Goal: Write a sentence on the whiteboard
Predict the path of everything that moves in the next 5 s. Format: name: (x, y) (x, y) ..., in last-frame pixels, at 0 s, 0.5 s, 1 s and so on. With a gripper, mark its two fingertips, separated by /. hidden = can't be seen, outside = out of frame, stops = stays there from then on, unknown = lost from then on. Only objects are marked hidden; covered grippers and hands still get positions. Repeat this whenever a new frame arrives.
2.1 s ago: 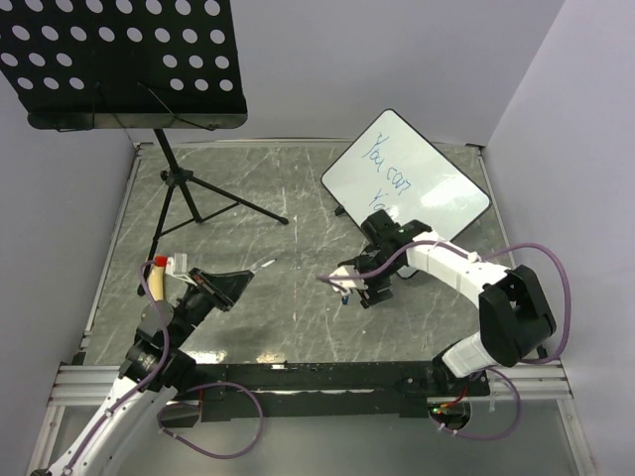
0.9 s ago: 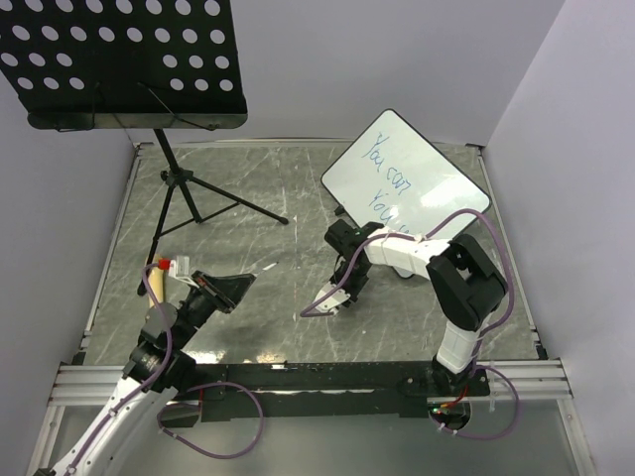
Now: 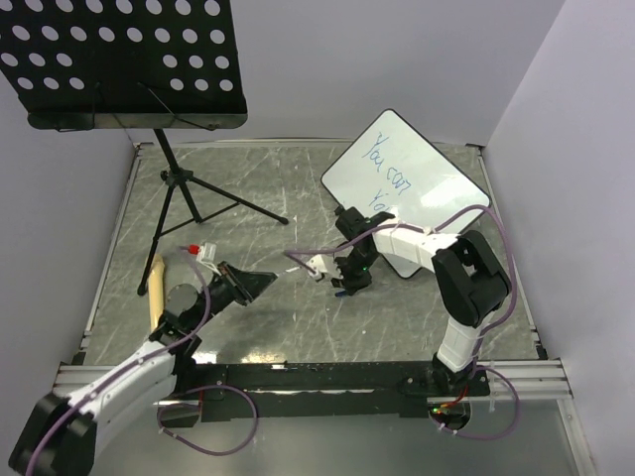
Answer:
white marker pen: (277, 275) (285, 289) (292, 290) (291, 287) stops
blue marker cap: (341, 294) (330, 274) (326, 279) (324, 280) (322, 281) (321, 282) stops
robot's left gripper: (274, 274)/(275, 274) (283, 289)/(284, 289) (289, 288)/(290, 288) (289, 284)/(290, 285) (289, 284)/(290, 284) (288, 282)/(289, 282) (287, 281)/(288, 282) (287, 282)/(288, 283) (287, 283)/(288, 284) (289, 285)/(290, 285) (293, 282)/(294, 282)
robot's right gripper: (349, 294)/(348, 291) (338, 276)/(337, 273) (334, 281)/(333, 279) (331, 285)/(330, 283) (329, 284)/(328, 282) (329, 284)/(328, 281) (329, 284)/(328, 281) (328, 283)/(328, 281) (328, 283)/(328, 281) (328, 283)/(327, 281) (322, 283)/(322, 281)

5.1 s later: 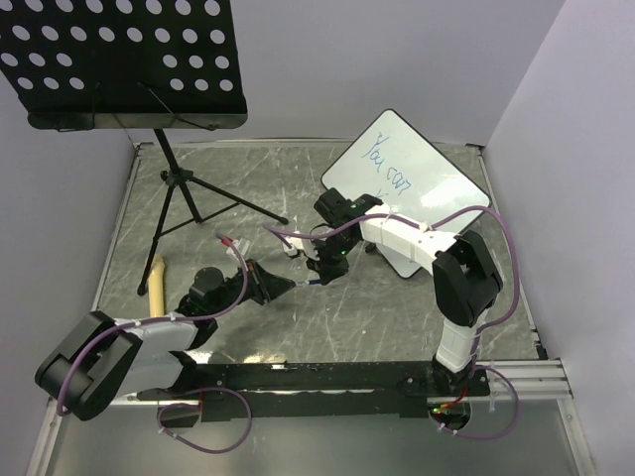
white marker pen: (294, 285) (301, 284) (307, 283) (308, 281) (306, 281) (300, 284) (297, 290) (297, 303) stops
blue marker cap: (316, 282) (322, 283) (328, 282) (329, 279) (326, 279) (319, 282) (316, 289) (316, 295) stops
robot's left gripper: (293, 282)/(294, 283) (304, 283)/(305, 283) (308, 281)/(309, 282) (309, 278)/(310, 279) (309, 280)/(310, 280) (297, 282)/(298, 282) (296, 289)/(297, 289) (290, 295)/(299, 294) (282, 279)/(295, 280) (260, 259)/(280, 262) (247, 244)/(271, 246)
robot's right gripper: (322, 284)/(322, 281) (329, 286)/(329, 283) (333, 284)/(332, 281) (333, 280)/(333, 277) (334, 282)/(334, 279) (328, 283)/(324, 252) (348, 267)/(350, 236) (357, 268)/(362, 239) (383, 247)/(401, 226) (420, 245)/(444, 235) (437, 235)/(464, 229)

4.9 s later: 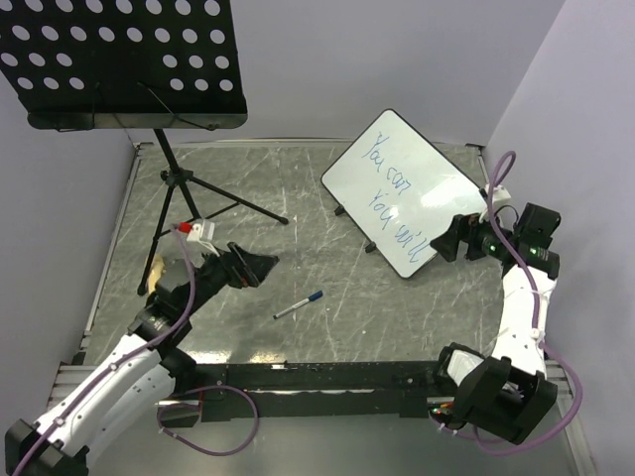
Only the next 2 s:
robot's left gripper: (254, 255)/(276, 256) (229, 238)/(258, 240) (224, 241)/(254, 242) (219, 240)/(250, 239) (216, 240)/(248, 239)
robot's right gripper: (432, 242)/(458, 235) (438, 226)/(465, 216) (408, 231)/(430, 215) (414, 219)/(441, 205) (416, 218)/(444, 204)

